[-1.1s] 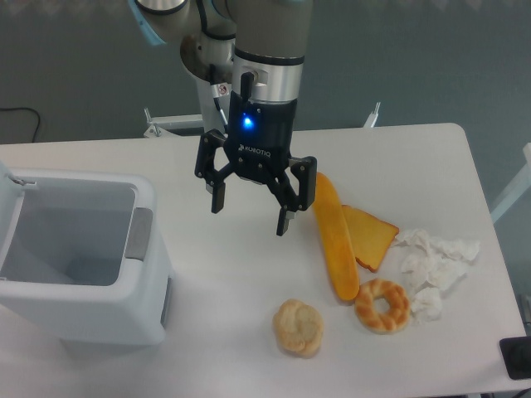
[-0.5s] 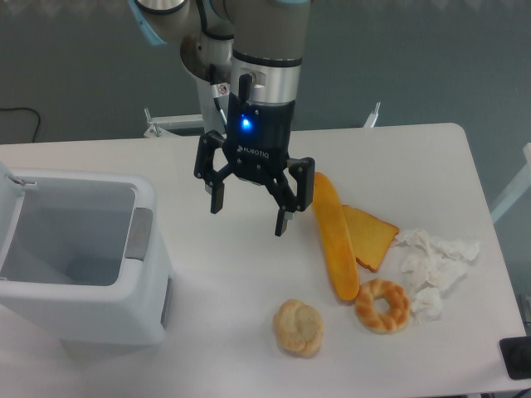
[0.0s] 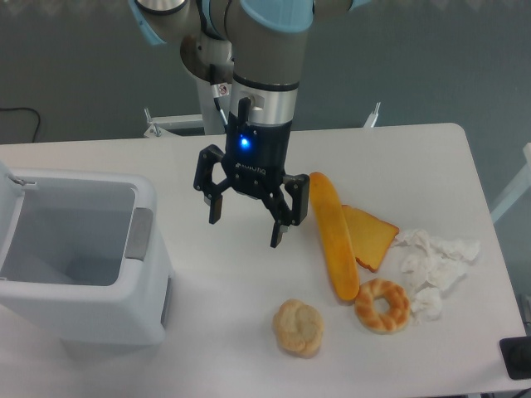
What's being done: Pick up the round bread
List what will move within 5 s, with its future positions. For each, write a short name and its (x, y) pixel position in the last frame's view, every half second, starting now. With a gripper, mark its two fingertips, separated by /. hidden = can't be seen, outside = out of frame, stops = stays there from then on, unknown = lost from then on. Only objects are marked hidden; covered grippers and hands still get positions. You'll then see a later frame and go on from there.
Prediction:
gripper: (275, 242)/(222, 221) (280, 268)/(232, 243) (313, 276)/(264, 255) (336, 256)/(285, 250) (338, 253)/(292, 264) (345, 262)/(305, 281) (339, 275)/(301, 296) (330, 284)/(293, 304) (325, 287)/(290, 309) (322, 286)/(291, 313) (321, 291)/(293, 320)

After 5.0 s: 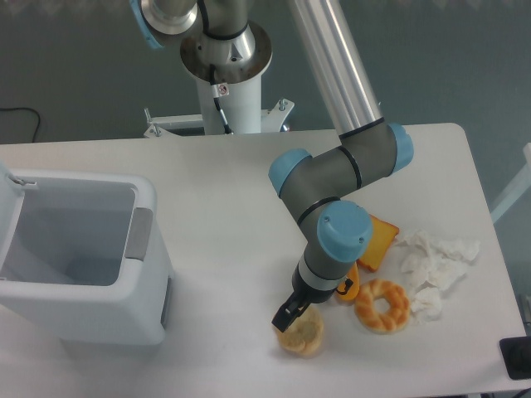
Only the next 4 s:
round bread roll: (299, 328) (299, 328) (300, 329) (294, 337) (295, 334) (297, 331) (289, 321) (271, 305) (227, 279)
gripper: (321, 291)/(293, 320) (324, 298)/(297, 328) (321, 306)/(300, 329) (317, 313)/(304, 327) (312, 318)/(308, 322) (313, 316)/(310, 319) (317, 304)/(313, 307) (302, 286)/(296, 288) (244, 266)/(239, 266)

